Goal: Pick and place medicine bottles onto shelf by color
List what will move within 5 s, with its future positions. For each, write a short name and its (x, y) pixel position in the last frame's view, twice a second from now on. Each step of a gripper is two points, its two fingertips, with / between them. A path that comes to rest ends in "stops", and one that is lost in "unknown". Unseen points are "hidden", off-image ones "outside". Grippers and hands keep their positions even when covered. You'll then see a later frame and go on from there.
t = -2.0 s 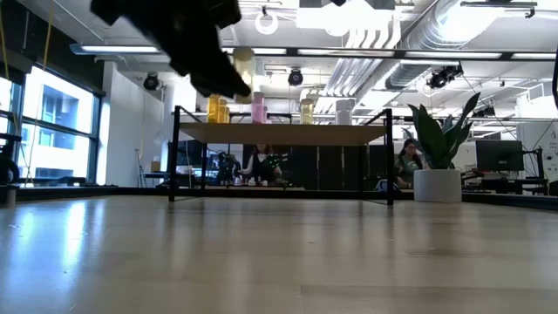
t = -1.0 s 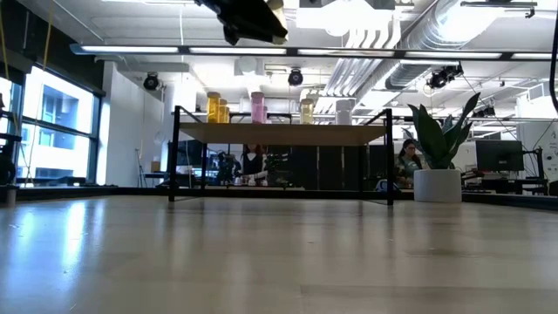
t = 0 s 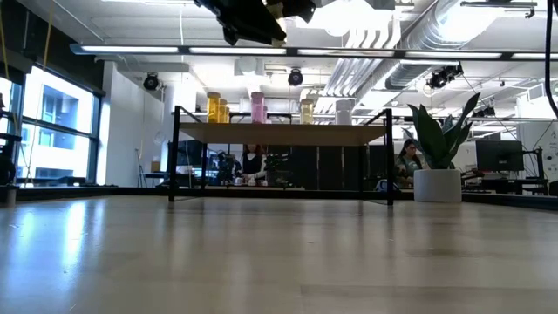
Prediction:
pale yellow medicine bottle: (276, 20) (276, 20) (281, 21) (306, 14) (307, 31) (308, 48) (310, 65) (309, 91) (308, 107) stops
robot's left gripper: (282, 44)/(283, 40) (282, 44)/(283, 40) (280, 47)/(283, 40) (274, 51)/(282, 45) (268, 49)/(276, 45) (248, 26)/(257, 18) (220, 15)/(229, 5) (217, 22)/(226, 13) stops
robot's right gripper: (268, 3)/(268, 18) (268, 6)/(268, 15) (273, 9)/(273, 18) (296, 6)/(297, 13) outside (326, 27)/(329, 34) (304, 51)/(306, 57) (299, 78)/(303, 83) (299, 97)/(302, 101) stops

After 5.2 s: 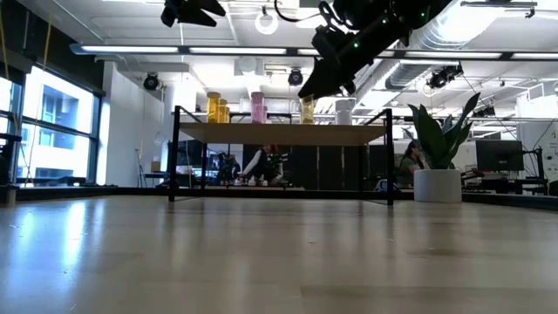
robot's left gripper: (217, 24)/(225, 15) (217, 24)/(225, 15) (215, 28)/(223, 20) (215, 28)/(223, 20) (215, 28)/(223, 20) (215, 28)/(223, 20) (215, 29)/(222, 20) (215, 29)/(222, 21) (214, 29)/(222, 21) (211, 35)/(219, 27) (211, 35)/(219, 27)
robot's right gripper: (299, 97)/(303, 100) (299, 97)/(304, 100) (301, 100)/(306, 103) (301, 100)/(306, 104) (301, 100)/(306, 104) (301, 100)/(307, 106) (300, 99)/(306, 104) (296, 89)/(303, 94) (301, 57)/(306, 64) (327, 70)/(328, 78) (313, 82)/(313, 90)

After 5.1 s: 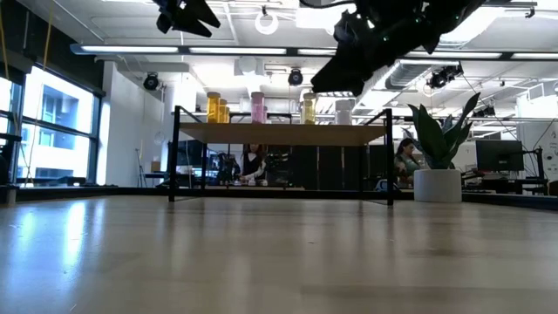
robot's left gripper: (211, 35)/(219, 27) (211, 35)/(219, 27) (211, 35)/(219, 27) (211, 34)/(218, 25) (190, 8)/outside (183, 17)/(183, 1) (164, 27)/(156, 7) (154, 58)/(145, 39) (156, 92)/(149, 79) (155, 92)/(152, 86) (155, 91)/(154, 90)
robot's right gripper: (311, 84)/(312, 91) (305, 100)/(307, 106) (305, 104)/(308, 109) (305, 99)/(308, 105) (290, 51)/(293, 61) (282, 13)/(287, 23) outside outside outside outside/(385, 0) (404, 52)/(405, 63)

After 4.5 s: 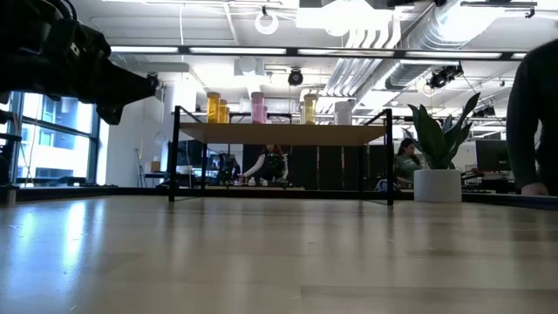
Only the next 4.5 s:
robot's right gripper: outside/(385, 0) (404, 52)/(405, 63) (419, 89)/(418, 100) (424, 103)/(423, 114) stops

